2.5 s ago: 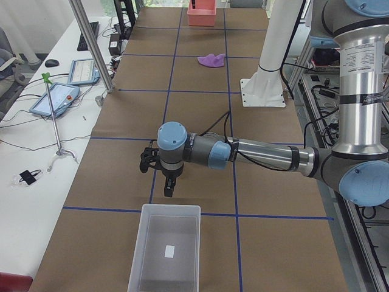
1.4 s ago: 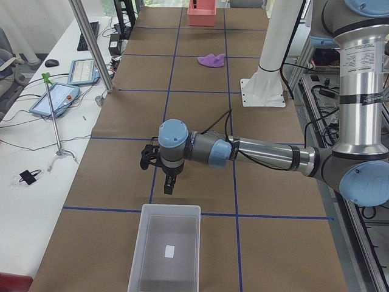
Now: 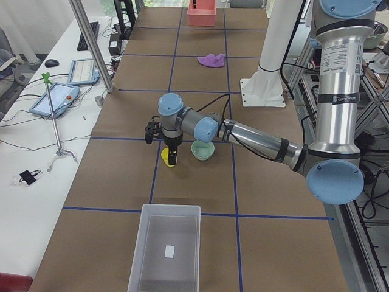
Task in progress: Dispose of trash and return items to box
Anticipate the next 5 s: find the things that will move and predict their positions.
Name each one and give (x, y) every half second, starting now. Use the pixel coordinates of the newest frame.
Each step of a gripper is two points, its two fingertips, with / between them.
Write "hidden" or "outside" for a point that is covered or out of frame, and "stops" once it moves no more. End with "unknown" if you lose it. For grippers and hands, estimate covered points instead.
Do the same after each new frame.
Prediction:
yellow cup: (169, 157) (169, 157) (169, 157) (169, 157) (169, 157) (167, 159) (159, 166) (153, 191) (149, 219) (153, 227) (156, 235)
robot's left gripper: (173, 164)/(175, 147) (174, 154)/(174, 140) (172, 151)/(174, 138) (167, 154)/(169, 141) (166, 155)/(168, 143) (168, 151)/(168, 147) (162, 151)/(162, 151) (149, 186)/(150, 185) (153, 211)/(153, 210) (156, 221)/(156, 221) (158, 228)/(158, 227)

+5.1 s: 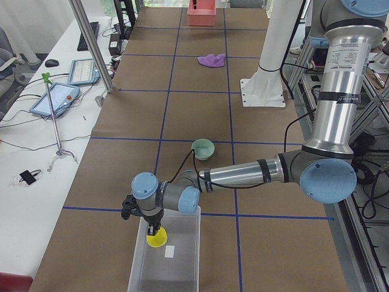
pale green bowl: (203, 150) (203, 150) (203, 150) (203, 150) (203, 150) (202, 149) (200, 151) (188, 166) (177, 186) (168, 220) (160, 252)
robot's left gripper: (158, 229)/(158, 227) (152, 221)/(156, 207) (159, 173)/(162, 158) (183, 158)/(185, 145) (195, 162)/(197, 150) (198, 163)/(199, 156) (201, 157)/(201, 156) (191, 167)/(191, 166) (167, 198)/(167, 198) (147, 246)/(148, 245) (155, 267)/(156, 266)
robot's right gripper: (195, 11)/(194, 6) (195, 11)/(194, 6) (195, 11)/(194, 6) (193, 12)/(193, 7) (190, 19)/(191, 14) (191, 28)/(192, 23) (193, 32)/(194, 27) (194, 35)/(196, 30) (196, 41)/(197, 36) stops

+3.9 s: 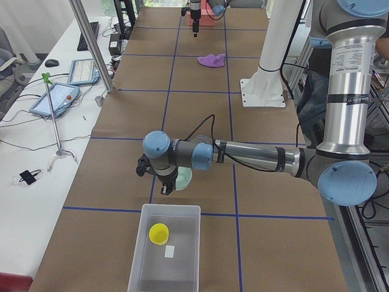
pale green bowl: (179, 178) (171, 211) (162, 245) hidden hidden hidden hidden (169, 274) stops
robot's left gripper: (174, 188)/(174, 188) (147, 235)/(148, 234) (154, 264)/(154, 263) (161, 277)/(161, 276) (166, 283)/(166, 282) (168, 284)/(169, 283) (168, 285)/(168, 284) (156, 277)/(160, 260) (142, 234)/(146, 212) (158, 194)/(159, 175) (160, 188)/(161, 169)
robot's right gripper: (196, 40)/(197, 35) (196, 42)/(198, 37) (196, 43)/(198, 38) (196, 43)/(198, 38) (197, 44)/(198, 39) (197, 44)/(198, 39) (197, 45)/(199, 40) (199, 46)/(200, 41) (203, 52)/(204, 46) (208, 61)/(210, 55) (212, 66)/(213, 60)

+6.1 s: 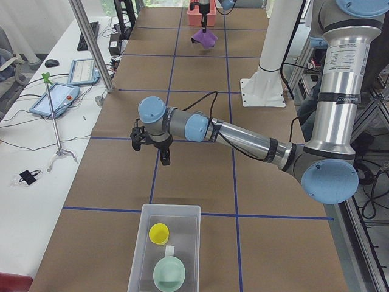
purple cloth: (205, 39) (203, 20) (201, 3) (203, 7) (204, 10) stops
robot's left gripper: (168, 162)/(167, 145) (175, 144)/(173, 129) (176, 134)/(173, 120) (176, 131)/(173, 118) (176, 131)/(173, 118) (177, 133)/(176, 120) (173, 140)/(176, 125) (169, 152)/(175, 137) (168, 159)/(176, 145) stops
robot's right gripper: (204, 35)/(204, 35) (200, 9)/(200, 8) outside outside outside outside (190, 11)/(191, 6) (192, 19)/(192, 14) stops

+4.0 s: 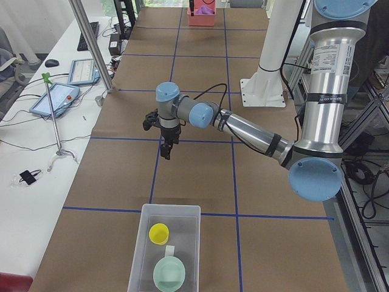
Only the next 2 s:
robot's left gripper: (168, 159)/(176, 145) (168, 159)/(176, 145) (169, 158)/(177, 144) (170, 162)/(177, 146) (174, 173)/(179, 156)

